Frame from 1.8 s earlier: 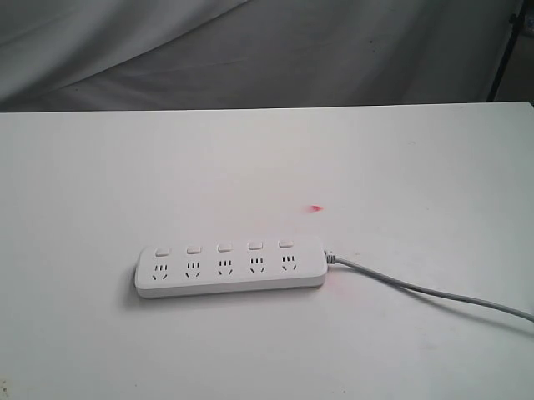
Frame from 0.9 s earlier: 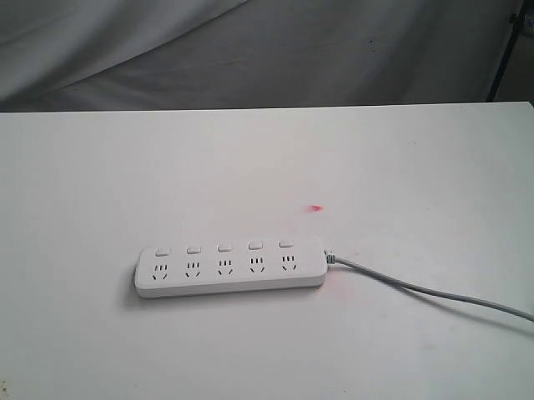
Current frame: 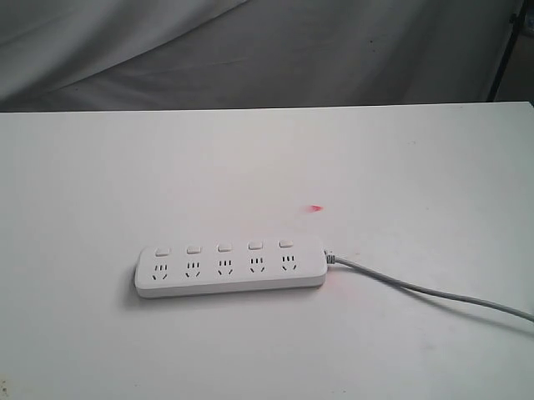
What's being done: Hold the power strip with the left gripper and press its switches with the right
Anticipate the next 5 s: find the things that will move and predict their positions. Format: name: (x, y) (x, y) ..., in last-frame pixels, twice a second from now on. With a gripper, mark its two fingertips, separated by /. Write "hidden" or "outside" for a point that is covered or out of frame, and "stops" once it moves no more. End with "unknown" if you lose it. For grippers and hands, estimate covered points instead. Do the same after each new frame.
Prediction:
left gripper: outside outside outside outside outside (43, 165)/(37, 227) (85, 190)/(78, 251) (127, 216)/(120, 275) (154, 231)/(147, 290) stops

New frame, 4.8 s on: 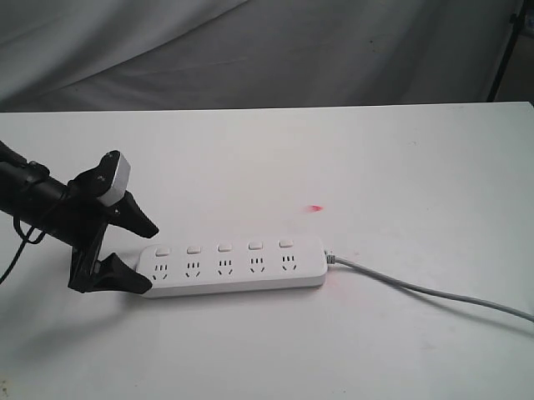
white power strip: (231, 267) (231, 267) (231, 267) (233, 266) (240, 263) stops
left gripper: (157, 233)/(150, 288) (157, 233)/(150, 288) (157, 235)/(149, 288) (157, 238)/(151, 285) (164, 241)/(159, 282) stops

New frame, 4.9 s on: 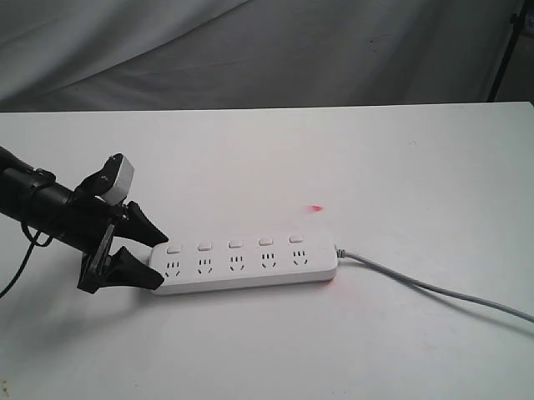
right gripper: outside outside outside outside outside outside (297, 140)/(294, 135) (273, 176)/(270, 171) (212, 216)/(209, 212) (179, 230)/(176, 226) (170, 237)/(167, 233)

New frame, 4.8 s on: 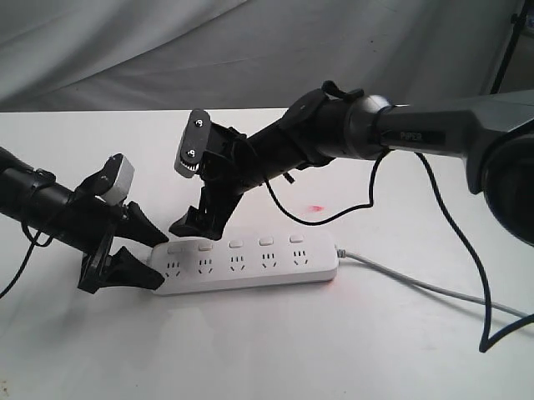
right gripper: (173, 233)/(169, 229) (167, 241)/(164, 236) (161, 248)/(159, 244) (166, 245)/(162, 241) (169, 246)/(166, 242) (169, 247)/(166, 243) (169, 248)/(165, 243) (162, 240)/(159, 235) (165, 226)/(162, 222) (188, 224)/(185, 220) (195, 231)/(192, 228)

